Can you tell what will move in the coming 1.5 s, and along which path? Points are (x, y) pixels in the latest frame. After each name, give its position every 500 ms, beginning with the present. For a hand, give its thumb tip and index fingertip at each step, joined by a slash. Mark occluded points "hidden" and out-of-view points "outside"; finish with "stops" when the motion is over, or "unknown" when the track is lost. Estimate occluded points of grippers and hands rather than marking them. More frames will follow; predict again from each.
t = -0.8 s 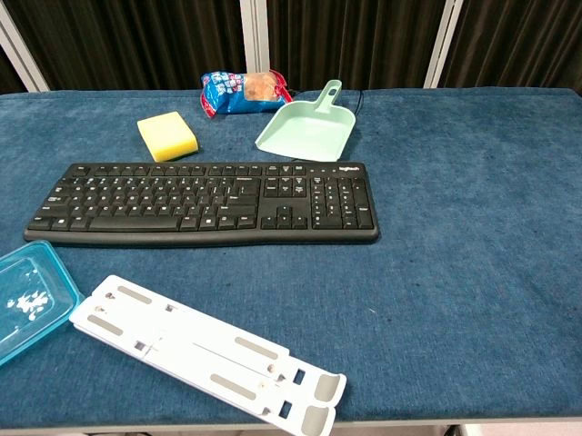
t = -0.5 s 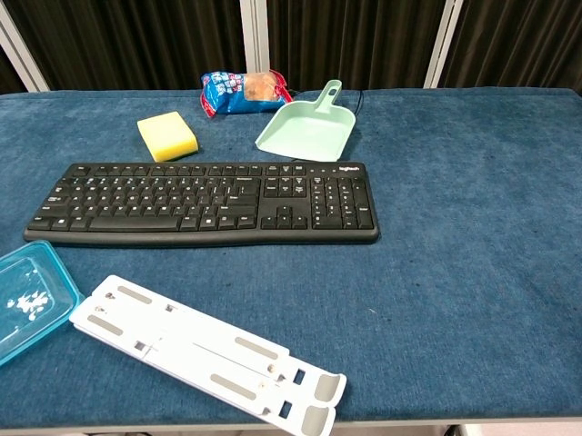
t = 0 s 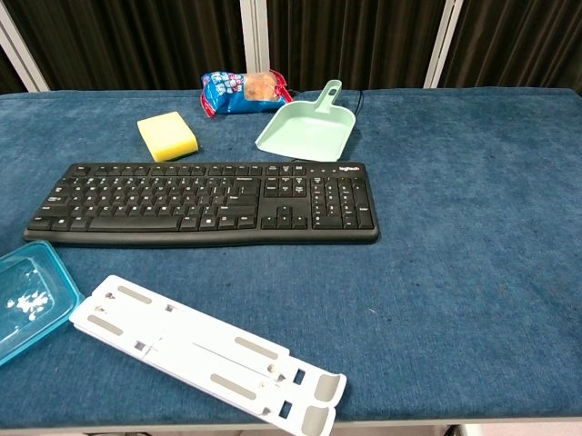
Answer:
robot hand: outside (18, 187)/(63, 178) (22, 195)/(65, 187) (10, 176)/(52, 161)

